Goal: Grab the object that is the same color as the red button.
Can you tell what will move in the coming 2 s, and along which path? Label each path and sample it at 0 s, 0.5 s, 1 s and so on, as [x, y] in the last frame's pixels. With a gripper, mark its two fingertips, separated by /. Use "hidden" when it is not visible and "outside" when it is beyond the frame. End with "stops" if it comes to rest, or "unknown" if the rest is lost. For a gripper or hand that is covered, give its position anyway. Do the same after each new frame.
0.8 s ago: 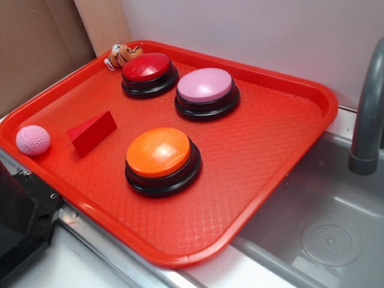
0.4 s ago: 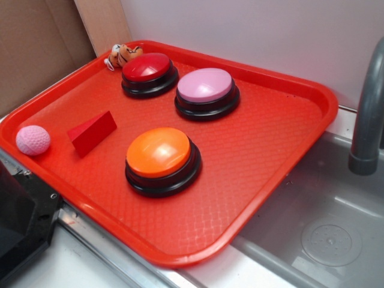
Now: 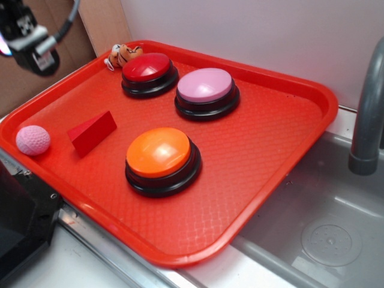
red triangular block: [92, 133] [92, 133] [94, 134] [93, 135] [80, 132]
black robot gripper: [48, 72]/[0, 53] [79, 121]/[34, 98] [105, 153]/[63, 127] [114, 157]/[75, 131] [96, 149]/[65, 133]

